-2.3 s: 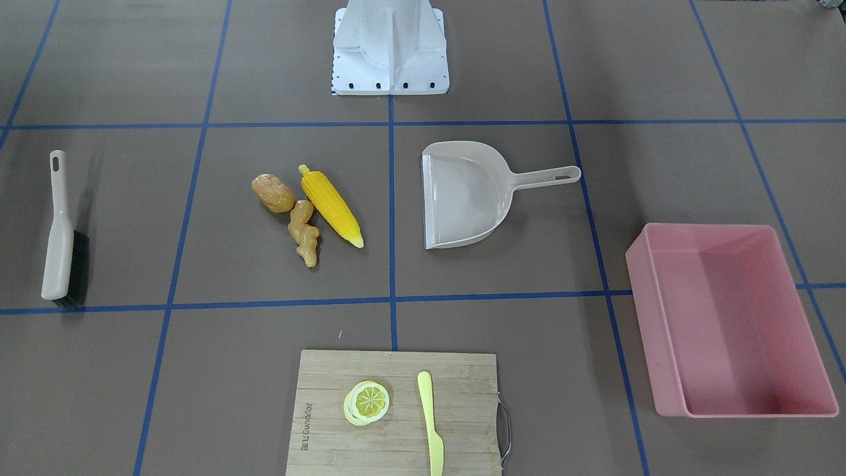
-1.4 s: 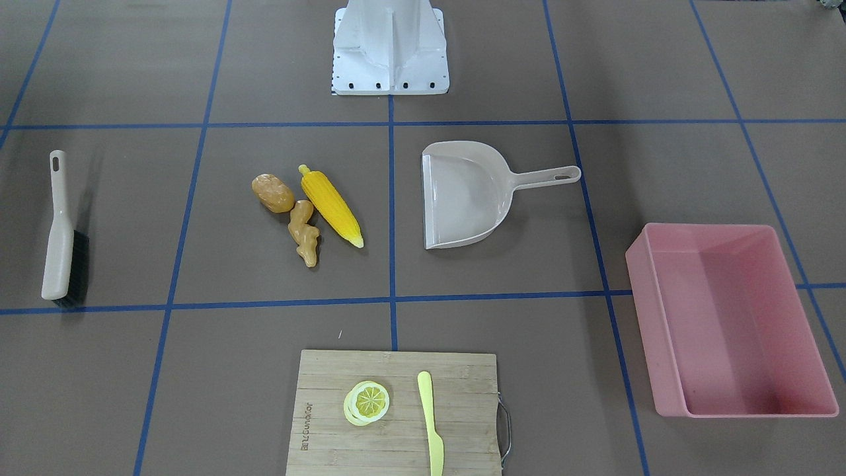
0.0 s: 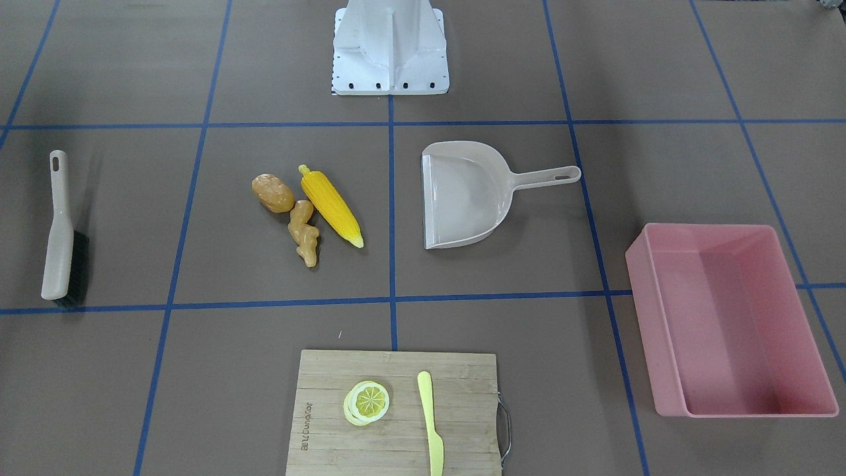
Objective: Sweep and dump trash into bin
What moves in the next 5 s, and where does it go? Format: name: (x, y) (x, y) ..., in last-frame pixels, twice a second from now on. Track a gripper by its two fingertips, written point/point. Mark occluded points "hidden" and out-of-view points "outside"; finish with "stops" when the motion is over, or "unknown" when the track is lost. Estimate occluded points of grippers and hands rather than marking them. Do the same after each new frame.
white brush with black bristles: (62, 246) (62, 246) (62, 246) (60, 246) (58, 247) (56, 247) (40, 257) (45, 244) (60, 221) (75, 198) (113, 188)
robot's left gripper: outside outside outside outside outside outside/(823, 126) (828, 140)/(754, 117) (674, 134)/(624, 98) (624, 184)/(594, 142) (586, 202)/(570, 159) (555, 195)/(545, 153)
robot's right gripper: outside (44, 196)/outside (88, 192)/(38, 196) (94, 190)/(47, 193) (88, 195)/(70, 196) (78, 197)/(64, 198) (71, 205)/(57, 206) (73, 201)/(58, 201) (100, 192)/(86, 194) (113, 144)/(101, 147) (124, 119)/(114, 123)

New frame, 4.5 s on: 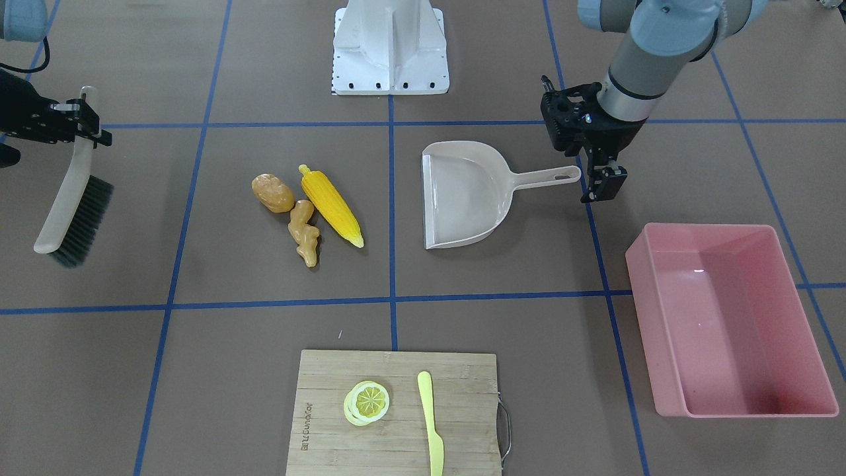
white brush with black bristles: (75, 197) (114, 187) (152, 178) (187, 174) (219, 172) (248, 173) (277, 173) (293, 176) (297, 177) (308, 175) (328, 171)
white dustpan: (473, 192) (473, 192) (473, 192) (473, 192) (474, 192) (475, 193) (477, 194) (455, 204) (438, 207) (431, 204) (425, 202)
yellow corn cob: (332, 206) (332, 206) (332, 206) (332, 206) (334, 205) (340, 203) (346, 200) (366, 196) (373, 194) (377, 191) (389, 187)
brown potato: (274, 193) (274, 193) (274, 193) (274, 193) (281, 193) (297, 194) (314, 194) (325, 195) (329, 196) (340, 195) (360, 195)
tan ginger root: (304, 233) (304, 233) (304, 233) (304, 233) (306, 235) (310, 239) (313, 243) stops
robot's left gripper: (584, 201)/(569, 159) (555, 195)/(545, 153) (552, 202)/(543, 162) (536, 201)/(530, 161) (531, 208)/(527, 170) (527, 197)/(526, 183) (540, 191)/(537, 176) (512, 205)/(509, 190) (490, 203)/(488, 188) (477, 198)/(476, 183) (472, 199)/(470, 184)
robot's right gripper: (114, 142)/(102, 145) (125, 119)/(115, 122) (189, 128)/(179, 131) (228, 127)/(219, 130) (239, 119)/(230, 122) (255, 114)/(246, 117) (288, 122)/(278, 125) (308, 130)/(298, 134) (309, 130)/(299, 134) (311, 129)/(301, 133) (331, 123)/(321, 127)

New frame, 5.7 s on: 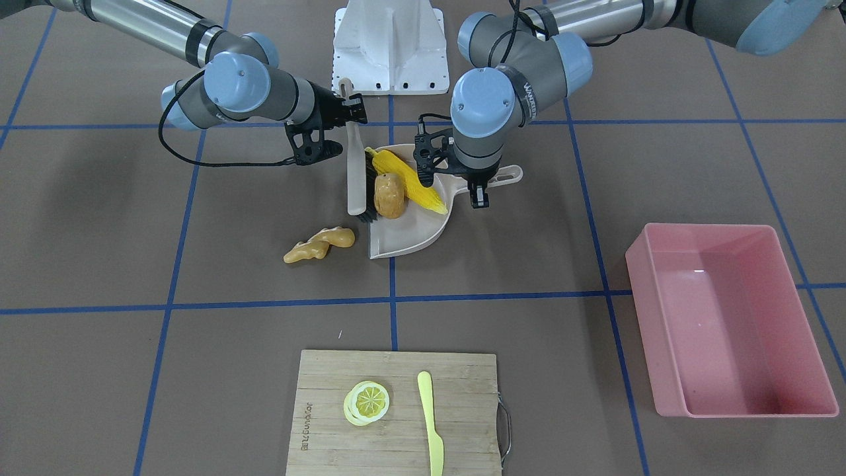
white brush with black bristles: (358, 165) (386, 163) (370, 163) (349, 163) (329, 163) (288, 182) (244, 203) (263, 218) (292, 220) (316, 215) (306, 211)
brown potato: (390, 194) (415, 211) (408, 217) (397, 221) (386, 226) (385, 221) stops
tan ginger root: (319, 245) (319, 245) (319, 245) (319, 245) (319, 245) (319, 245) (319, 245) (321, 244) (330, 238) (340, 232) (345, 232)
robot's right gripper: (376, 120)/(366, 124) (403, 119)/(392, 123) (413, 113)/(402, 116) (395, 98)/(383, 100) (344, 112)/(331, 113) (287, 138)/(276, 140) (257, 157)/(246, 161) (263, 168)/(253, 172) (298, 174)/(287, 178) (332, 163)/(320, 167) (337, 159)/(325, 162)

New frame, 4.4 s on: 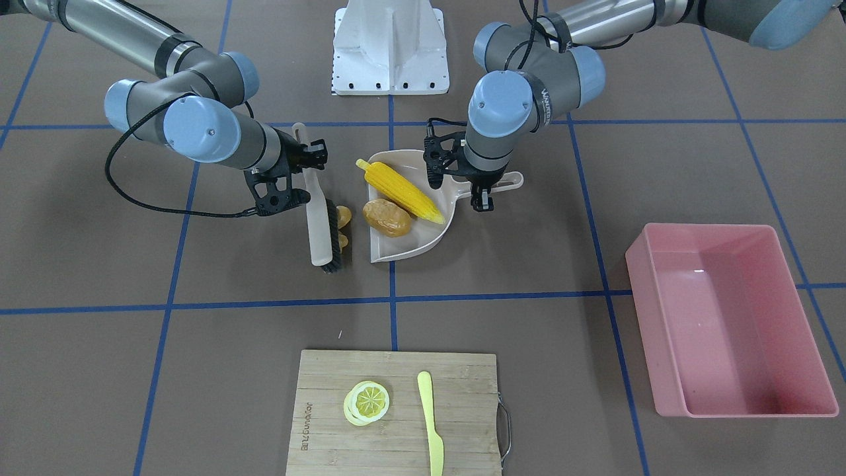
white brush with black bristles: (319, 216) (308, 212) (300, 208) (318, 197) (336, 187) (354, 181) (374, 183) (372, 184) (355, 185) (345, 186) (338, 189)
brown potato: (387, 217) (387, 217) (388, 217) (394, 219) (399, 222) (407, 223) (416, 222) (415, 221) (406, 220) stops
tan ginger root: (338, 231) (344, 232) (350, 233) (358, 233) (367, 233) (378, 232) (391, 228) (387, 230) (368, 234) stops
robot's right gripper: (324, 166)/(313, 170) (341, 159)/(330, 162) (312, 157)/(300, 159) (323, 133)/(312, 135) (343, 127)/(332, 129) (371, 132)/(359, 134) (390, 137)/(378, 139) (386, 136)/(374, 139) (369, 135)/(357, 137) (363, 132)/(350, 133) (338, 143)/(326, 145)

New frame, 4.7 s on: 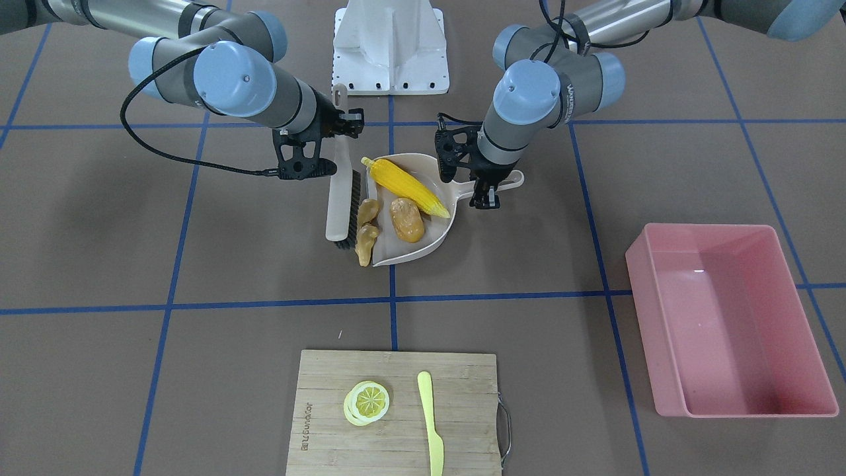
white brush with black bristles: (342, 186) (336, 190) (332, 193) (351, 196) (363, 198) (347, 194) (331, 191) (285, 201) (202, 227) (120, 238) (88, 237)
white dustpan: (416, 205) (419, 205) (422, 205) (422, 205) (420, 205) (413, 207) (405, 209) (395, 208) (383, 204) (392, 206) (488, 224)
yellow corn cob: (407, 188) (409, 187) (410, 186) (410, 186) (408, 187) (400, 187) (392, 187) (381, 185) (367, 179) (375, 180) (456, 198)
brown potato: (407, 219) (409, 219) (412, 220) (417, 222) (421, 224) (415, 225) (410, 226) (403, 224) (396, 221) (413, 222) (517, 236)
tan ginger root: (368, 231) (368, 231) (369, 231) (382, 230) (392, 229) (384, 229) (375, 229) (364, 227) (353, 224) (368, 226) (476, 249)
robot's left gripper: (471, 206)/(468, 192) (473, 205)/(470, 192) (474, 205)/(472, 191) (475, 206)/(472, 192) (473, 206)/(470, 192) (464, 206)/(462, 192) (460, 207)/(457, 194) (448, 205)/(444, 192) (439, 201)/(433, 187) (455, 201)/(448, 187) (524, 220)/(509, 207)
robot's right gripper: (359, 133)/(347, 135) (333, 145)/(321, 147) (337, 145)/(326, 148) (359, 150)/(347, 153) (371, 149)/(359, 152) (373, 146)/(361, 150) (352, 140)/(339, 142) (321, 136)/(308, 138) (236, 167)/(222, 168) (151, 182)/(138, 183) (99, 185)/(85, 186)

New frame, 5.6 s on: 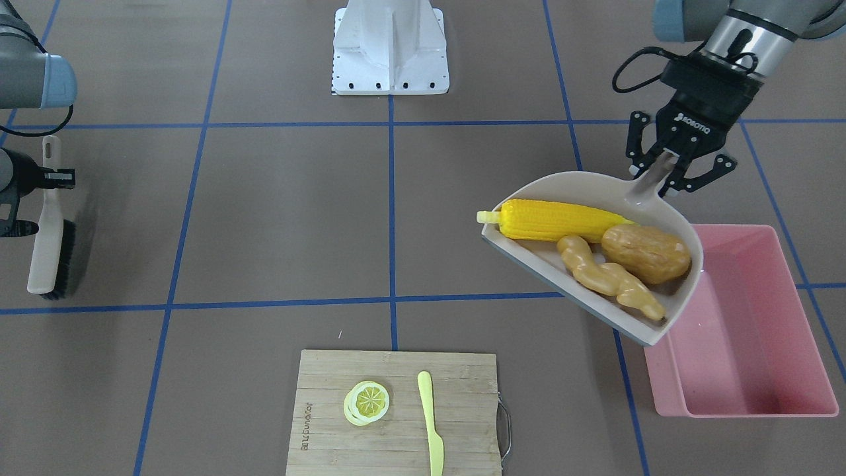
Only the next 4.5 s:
white brush with black bristles: (50, 235) (49, 241) (48, 246) (48, 251) (51, 254) (55, 258) (60, 261) stops
white dustpan: (607, 247) (675, 234) (743, 221) (795, 212) (801, 216) (805, 224) (810, 233) (807, 234) (792, 223) (781, 216)
yellow corn cob: (558, 221) (631, 213) (705, 204) (760, 199) (767, 203) (774, 213) (781, 224) (771, 252) (738, 301) (713, 338)
brown potato: (646, 253) (716, 240) (785, 226) (837, 217) (841, 220) (843, 230) (845, 240) (827, 261) (782, 295) (748, 321)
tan ginger root: (609, 278) (683, 267) (756, 255) (811, 248) (813, 251) (817, 261) (820, 270) (796, 292) (734, 330) (687, 360)
robot's left gripper: (655, 207)/(635, 195) (735, 184)/(714, 172) (793, 165)/(773, 154) (833, 161)/(812, 150) (839, 162)/(820, 153) (845, 173)/(826, 165) outside/(838, 166) (844, 171)/(823, 163) (833, 163)/(813, 154) (836, 155)/(817, 146)
robot's right gripper: (78, 182)/(63, 182) (77, 182)/(62, 182) (79, 191)/(64, 191) (81, 198)/(66, 197) (83, 202)/(69, 202) (86, 209)/(72, 209) (95, 210)/(54, 209) (50, 220)/outside outside outside

